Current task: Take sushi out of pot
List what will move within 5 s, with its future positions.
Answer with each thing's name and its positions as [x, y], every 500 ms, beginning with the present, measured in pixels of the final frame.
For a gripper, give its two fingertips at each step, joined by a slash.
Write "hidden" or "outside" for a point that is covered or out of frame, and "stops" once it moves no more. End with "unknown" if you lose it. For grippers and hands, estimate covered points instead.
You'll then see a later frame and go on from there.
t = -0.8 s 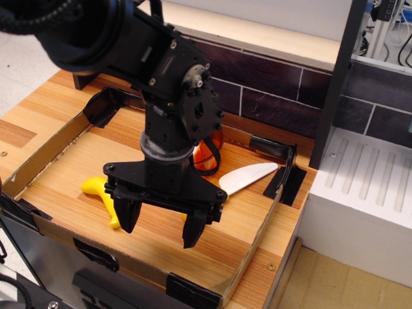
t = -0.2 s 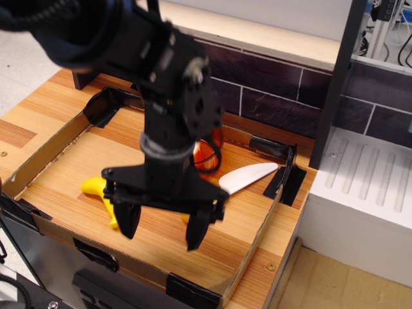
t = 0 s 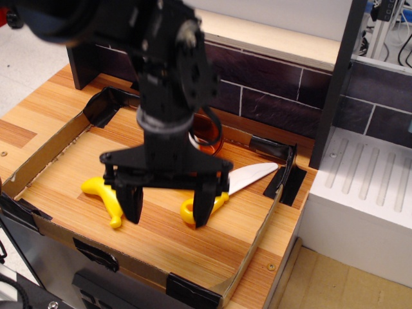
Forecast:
salmon sushi toy: [183, 145] [183, 145] [183, 145] [183, 145] [183, 145] [183, 146] [183, 146] [183, 137] [185, 112] [183, 137] [177, 201]
black two-finger gripper: [134, 223]/[200, 226] [156, 164]/[221, 149] [166, 131]/[218, 108] [163, 139]/[210, 115] [160, 146]/[202, 123] [161, 153]/[200, 131] [165, 161]/[203, 140] [170, 147]/[197, 130] [171, 122]/[198, 104] [165, 145]/[199, 132] [154, 204]/[200, 201]

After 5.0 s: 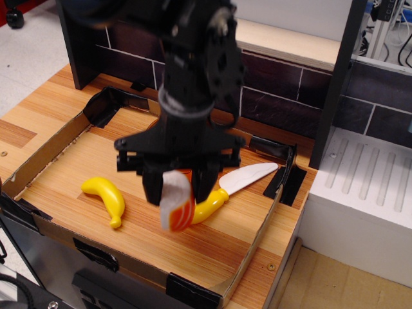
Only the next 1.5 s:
salmon sushi toy: [177, 201] [188, 226] [203, 242] [207, 249]
black two-finger gripper: [154, 204]/[200, 201] [165, 227]/[212, 228] [181, 241]/[227, 245] [185, 248]/[230, 252]

